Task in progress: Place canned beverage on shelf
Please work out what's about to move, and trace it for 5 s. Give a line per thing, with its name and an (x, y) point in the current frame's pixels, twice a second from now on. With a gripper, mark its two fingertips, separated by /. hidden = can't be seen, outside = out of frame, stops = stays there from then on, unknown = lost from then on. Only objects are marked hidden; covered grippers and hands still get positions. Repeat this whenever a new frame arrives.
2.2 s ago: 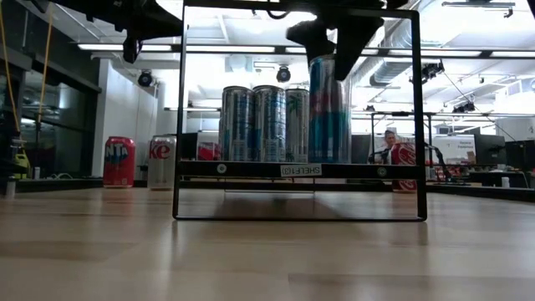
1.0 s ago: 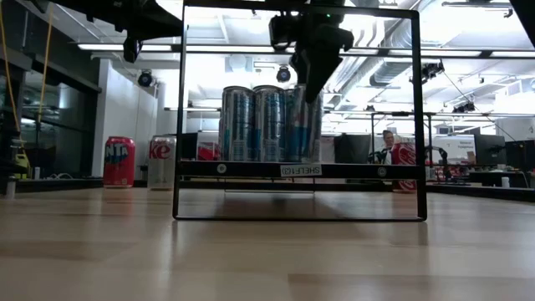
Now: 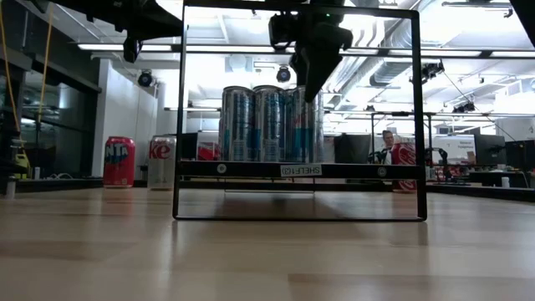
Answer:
robot's right gripper: (307, 101)/(299, 104) (314, 102)/(301, 105) (305, 58)/(298, 64) (334, 28)/(329, 48) (307, 80)/(316, 91) (300, 86)/(306, 90) (299, 95)/(303, 99) (297, 107)/(302, 110) (297, 106)/(308, 111) stops

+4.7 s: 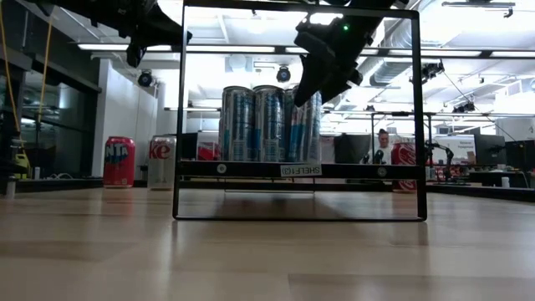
robot's left gripper: (191, 41)/(191, 41) (191, 41)/(191, 41) (191, 41)/(191, 41) (191, 41)/(191, 41) (197, 13)/(197, 13) (197, 14)/(197, 14) (197, 17)/(197, 17) stops
robot's right gripper: (297, 104)/(310, 109) (297, 104)/(310, 109) (292, 101)/(311, 109) (303, 74)/(318, 83) (338, 76)/(347, 85) (338, 128)/(339, 128) (321, 129)/(321, 129) (315, 127)/(315, 127) (305, 110)/(305, 110) (268, 111)/(268, 111) (271, 112)/(271, 112)

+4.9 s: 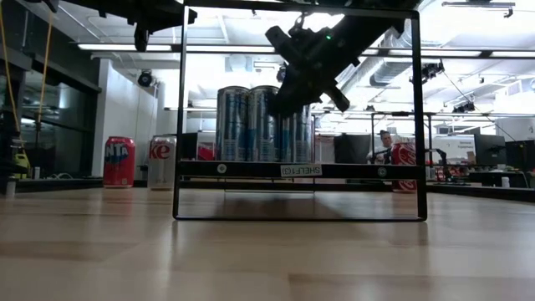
silver Diet Coke can: (163, 162) (163, 162) (163, 162) (163, 162) (163, 162) (163, 162) (163, 162) (166, 136) (168, 109) (171, 83) (201, 11)
robot's left gripper: (196, 19)/(196, 19) outside outside outside (185, 31)/(194, 22) (162, 103)/(184, 101) (159, 135)/(184, 134) (153, 150)/(181, 150) (158, 149)/(174, 150) (158, 75)/(169, 69) outside
robot's right gripper: (271, 112)/(271, 112) (273, 88)/(273, 88) outside outside outside outside outside stops

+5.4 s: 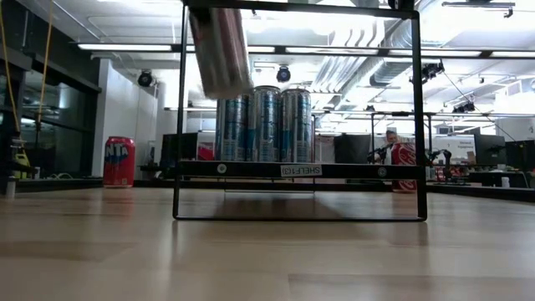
silver Diet Coke can: (221, 49) (213, 99) (224, 115) (231, 120) (231, 120) (231, 121) (231, 121) (231, 121) (231, 121) (233, 123) (235, 124)
robot's left gripper: (218, 32)/(214, 24) (212, 84)/(209, 78) (223, 101)/(222, 95) (233, 104)/(232, 98) (232, 107)/(232, 100) (241, 74)/(240, 56) (233, 21)/outside (234, 66)/(238, 56) (220, 100)/(220, 100) (231, 110)/(231, 110) (233, 115)/(233, 115)
robot's right gripper: outside outside outside outside outside outside outside (348, 0)/(348, 0) stops

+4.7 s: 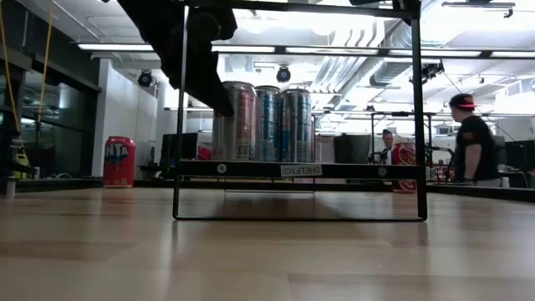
robot's left gripper: (233, 113)/(233, 113) (235, 79)/(235, 79) outside outside outside outside outside outside outside outside outside
robot's right gripper: (349, 2)/(349, 2) outside outside outside outside (346, 8)/(346, 8) (356, 24)/(356, 24) (360, 30)/(360, 30) stops

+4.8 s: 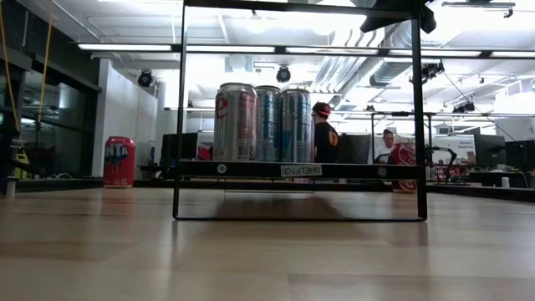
silver Diet Coke can: hidden (256, 2) (268, 45) (277, 82) (278, 94) (278, 106) (273, 110) stops
robot's left gripper: outside outside (270, 43)/(271, 28) (278, 84)/(279, 73) (279, 93)/(282, 83) (282, 93)/(282, 83) (281, 84)/(281, 69) outside outside outside outside
robot's right gripper: (360, 30)/(360, 30) (361, 31)/(361, 31) (362, 31)/(362, 31) (367, 37)/(367, 37) (366, 37)/(366, 37) (366, 37)/(366, 37) (366, 37)/(366, 37) (354, 17)/(354, 17) outside outside outside/(266, 29)

